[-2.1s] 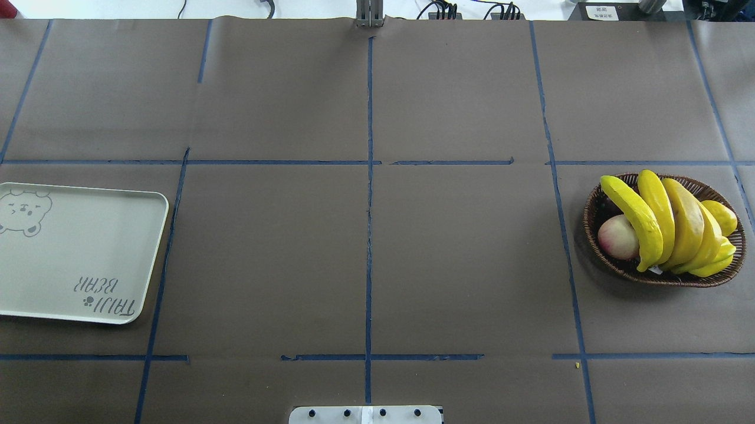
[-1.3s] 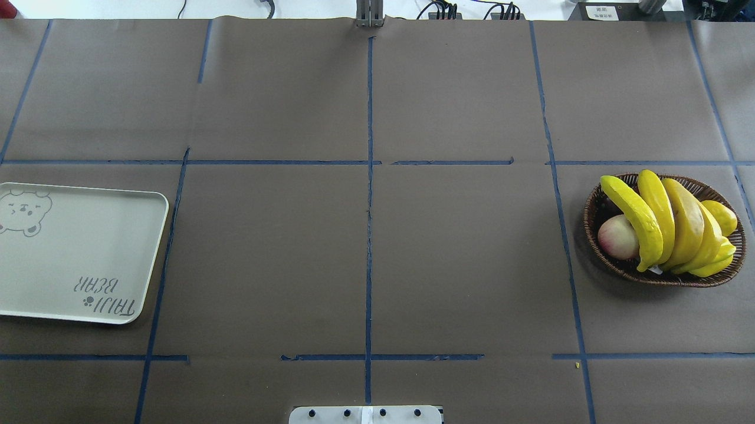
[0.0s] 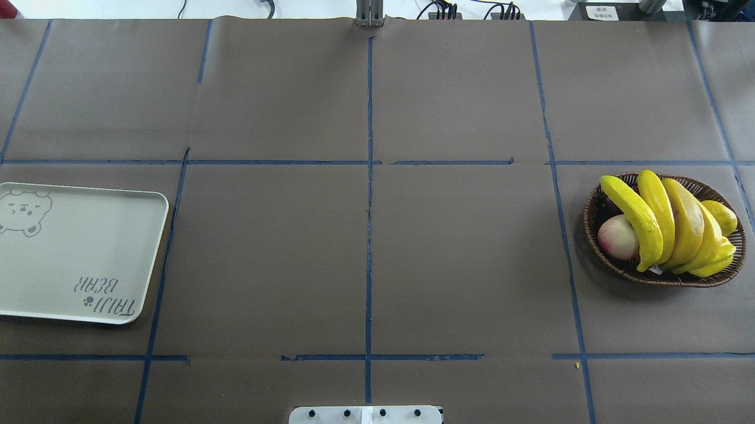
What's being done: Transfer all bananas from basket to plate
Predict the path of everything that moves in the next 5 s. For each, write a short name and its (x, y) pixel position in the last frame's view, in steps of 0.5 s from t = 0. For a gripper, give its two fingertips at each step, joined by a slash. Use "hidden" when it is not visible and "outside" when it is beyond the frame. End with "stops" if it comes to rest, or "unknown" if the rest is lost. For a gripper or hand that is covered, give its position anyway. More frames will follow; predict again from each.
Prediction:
bright yellow banana: (637, 219) (637, 219) (637, 219) (637, 219) (637, 219) (637, 219) (637, 219) (636, 218) (631, 213) (609, 197) (527, 203)
robot's right gripper: outside outside (695, 162)/(741, 160) (631, 199)/(677, 196) (625, 221)/(670, 217) (626, 229)/(664, 224) (627, 232)/(661, 228) (629, 232)/(657, 229) (634, 224)/(651, 222) (606, 203)/(622, 202) (506, 178)/(522, 182)

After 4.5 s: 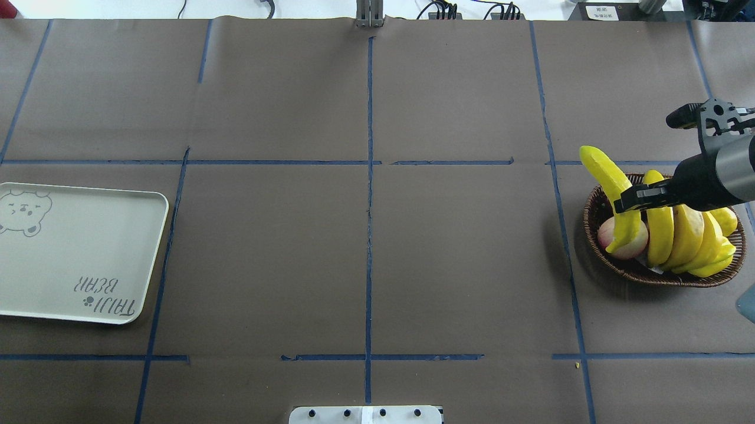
bright yellow banana: (615, 197) (532, 202) (450, 208) (379, 214) (355, 223) (343, 223) (338, 223) (334, 223) (331, 223) (219, 231) (95, 240)
robot's left gripper: outside outside outside (33, 126)/(60, 98) (200, 141)/(223, 103) (305, 175)/(330, 136) (335, 198)/(362, 162) (346, 192)/(356, 178) (337, 188)/(347, 174) (238, 168)/(250, 157) (84, 208)/(98, 204)
robot's right gripper: (611, 205)/(627, 204) (512, 178)/(528, 182) (421, 202)/(436, 208) (373, 230)/(388, 235) (349, 238)/(365, 243) (335, 237)/(352, 242) (332, 236)/(349, 241) (331, 235)/(348, 240) (326, 231)/(363, 242) (385, 203)/(433, 218) (477, 200)/(529, 201)

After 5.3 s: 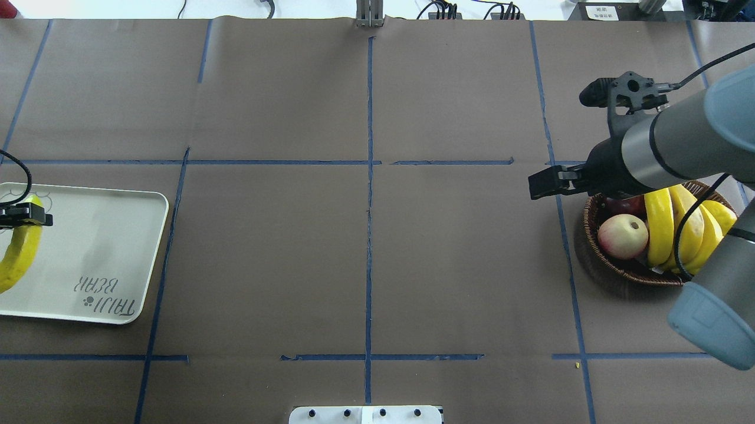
robot's left gripper: (34, 223)/(50, 220) (14, 216)/(31, 215) (7, 210)/(44, 206) (20, 210)/(64, 204) (27, 208)/(70, 202) stops
robot's right gripper: (533, 193)/(585, 190) (594, 193)/(646, 187) (641, 213)/(692, 205) (699, 225)/(749, 214) (703, 227)/(734, 221) (692, 223)/(721, 217) (683, 226)/(711, 221) (678, 229)/(705, 223) (678, 230)/(705, 225) (679, 232)/(704, 227) (673, 223)/(693, 219)

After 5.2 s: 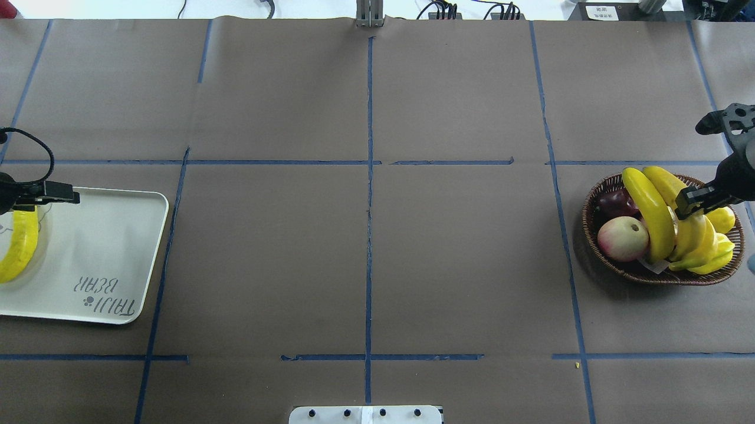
dark yellow banana: (679, 212) (711, 173) (601, 147) (508, 165) (425, 195) (363, 218) (362, 220) (362, 221) (346, 220) (258, 211) (122, 231)
robot's left gripper: (32, 206)/(75, 199) (36, 203)/(78, 196) (63, 186)/(103, 176) (151, 144)/(181, 119) (275, 168)/(302, 132) (318, 184)/(347, 146) (344, 202)/(374, 166) (361, 201)/(378, 182) (360, 196)/(371, 183) (288, 175)/(298, 163) (130, 212)/(143, 207)
robot's right gripper: (680, 214)/(700, 210) (714, 178)/(736, 175) (600, 144)/(620, 147) (440, 180)/(459, 184) (364, 221)/(384, 224) (356, 231)/(376, 233) (355, 232)/(375, 234) (355, 231)/(375, 233) (347, 229)/(383, 232) (357, 208)/(406, 214) (421, 174)/(467, 185)

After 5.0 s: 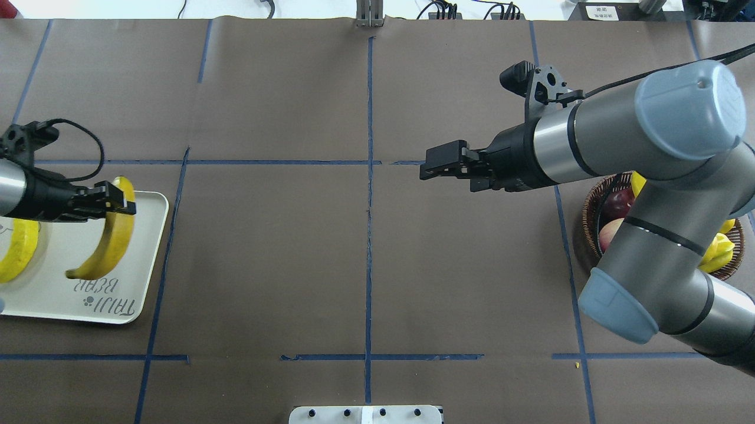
dark yellow banana: (112, 233) (45, 247) (53, 257) stops
curved yellow banana: hidden (695, 230) (695, 230) (695, 230) (695, 230) (695, 230) (695, 230) (695, 230) (698, 227) (716, 215) (735, 202)
robot's left gripper: (123, 213)/(136, 209) (48, 229)/(63, 227) (38, 231)/(57, 228) (23, 230)/(66, 224) (25, 229)/(68, 223) (27, 228)/(69, 221) (31, 226)/(73, 220) stops
robot's right gripper: (424, 172)/(470, 184) (501, 155)/(545, 167) (580, 173)/(623, 179) (662, 201)/(706, 196) (686, 213)/(730, 212) (698, 221)/(743, 233) (698, 223)/(741, 238) (686, 233)/(728, 246) (688, 239)/(715, 247) (691, 237)/(707, 242) (731, 220)/(746, 225)

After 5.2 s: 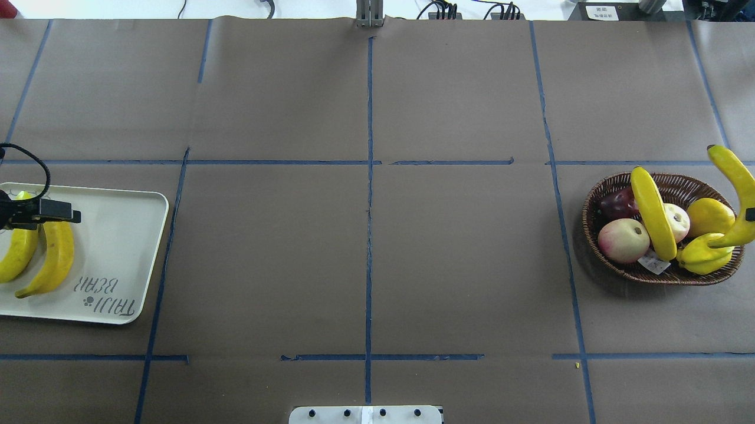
curved yellow banana: (741, 198) (711, 163) (639, 136) (501, 148) (415, 178) (377, 193) (369, 198) (367, 202) (365, 201) (347, 193) (330, 185)
robot's left gripper: (35, 224)/(76, 218) (41, 221)/(82, 214) (90, 199)/(127, 182) (170, 165)/(200, 133) (259, 151)/(285, 107) (303, 155)/(328, 110) (329, 175)/(356, 129) (357, 197)/(384, 153) (368, 189)/(381, 168) (365, 181)/(374, 165) (326, 162)/(335, 147)
robot's right gripper: (748, 214)/outside outside (636, 147)/(647, 152) (496, 164)/(509, 169) (413, 194)/(429, 198) (369, 218)/(388, 220) (367, 221)/(385, 223) (365, 224)/(383, 227) (364, 225)/(382, 227) (356, 220)/(396, 226) (363, 212)/(414, 220)

